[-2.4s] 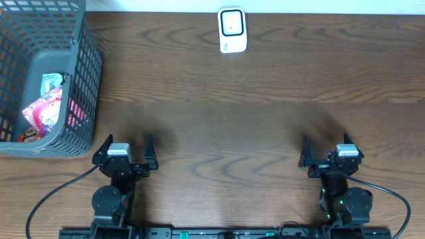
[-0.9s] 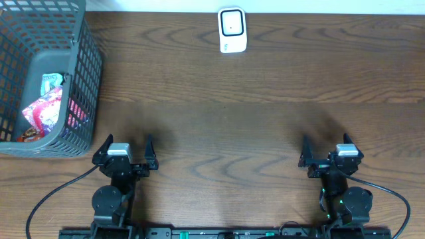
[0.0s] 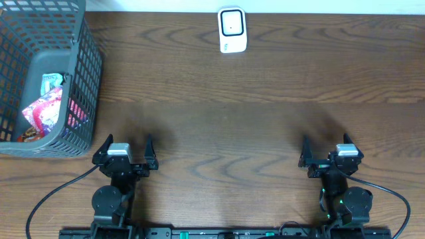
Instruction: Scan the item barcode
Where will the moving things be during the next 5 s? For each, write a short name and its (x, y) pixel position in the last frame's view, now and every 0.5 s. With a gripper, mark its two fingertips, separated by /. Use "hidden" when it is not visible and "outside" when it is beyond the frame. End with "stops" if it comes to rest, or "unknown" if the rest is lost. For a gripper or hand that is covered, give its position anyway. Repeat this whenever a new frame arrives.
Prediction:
robot's left gripper: (114, 136)/(149, 136) (114, 136)/(149, 136) (114, 136)/(149, 136) (114, 136)/(149, 136) (138, 126)/(167, 140) (101, 102)/(142, 104) (62, 50)/(111, 41) (8, 54)/(45, 29) (13, 87)/(43, 61) (31, 97)/(60, 76) (42, 108)/(70, 90)

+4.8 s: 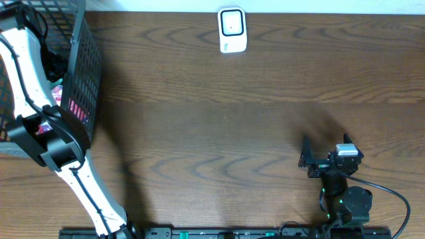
pink and purple packet: (53, 112) (53, 112) (55, 114) (52, 89) (43, 46) (156, 51) (215, 84) (238, 104) stops
robot's left gripper: (36, 102)/(65, 83) (50, 114)/(74, 100) (64, 113)/(65, 112) (39, 82)/(41, 81) (38, 45)/(40, 44) (156, 55)/(158, 55) (218, 83)/(220, 83) (230, 98)/(244, 97) (205, 70)/(225, 66) (34, 38)/(52, 19) outside/(12, 64)

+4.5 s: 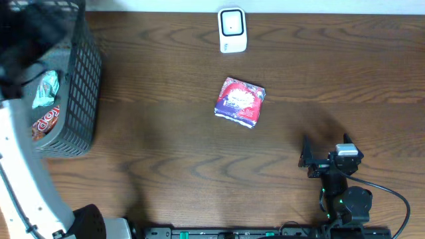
teal packet: (46, 90) (46, 90) (46, 90) (46, 90) (47, 92) (31, 74) (64, 55) (138, 46) (185, 69) (204, 96) (209, 105)
robot's left gripper: (34, 38)/(52, 19) outside/(12, 64) (14, 86)/(32, 71) (24, 94)/(43, 84) (40, 97)/(57, 88) (44, 90)/(46, 89) (20, 19)/(22, 17) (148, 36)/(151, 35) (189, 81)/(192, 81) (199, 101)/(202, 101) (207, 112)/(209, 112)

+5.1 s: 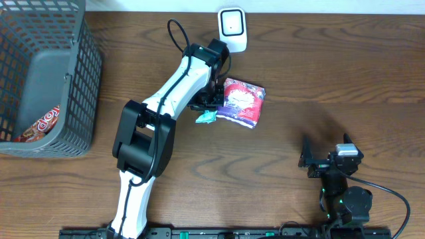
pink and purple packet: (240, 103) (249, 104) (249, 103) (260, 104) stops
teal packet: (209, 107) (220, 110) (214, 104) (231, 114) (222, 104) (224, 105) stops
robot's left gripper: (207, 112)/(210, 112) (219, 114)/(221, 114) (213, 107)/(215, 107) (229, 117)/(232, 117) (220, 107)/(222, 106) (215, 107)/(228, 105) (201, 69)/(220, 64) (110, 40)/(130, 28) (37, 24)/(58, 9) outside/(10, 69) outside/(13, 100)

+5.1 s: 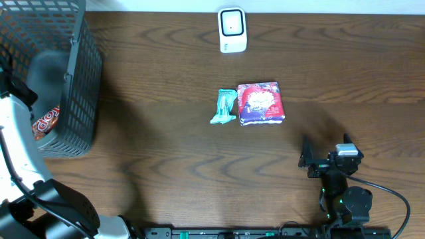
small orange packet: hidden hidden hidden (50, 138) (49, 138) (15, 82) (99, 59) (177, 66) (199, 101) (205, 110) (205, 110)
robot's left gripper: outside/(16, 103) (22, 136)/(39, 122) (29, 147)/(45, 133) (43, 151)/(57, 136) (52, 147)/(54, 145) (3, 81)/(4, 77) (105, 35)/(108, 33) (188, 80)/(192, 79) (200, 105)/(212, 105) (188, 84)/(211, 82) (109, 27)/(146, 15)

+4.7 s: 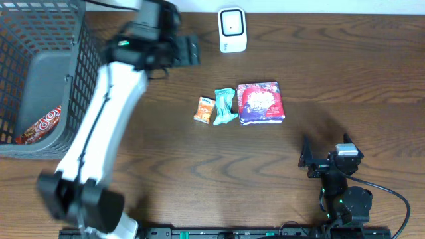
robot's left gripper: (165, 52)/(195, 47) (67, 13)/outside outside/(1, 22) outside outside/(19, 77) (18, 118)/(28, 86) (39, 131)/(35, 101) (44, 137)/(39, 108) (40, 141)/(36, 112) (44, 142)/(40, 114) (44, 140)/(40, 113)

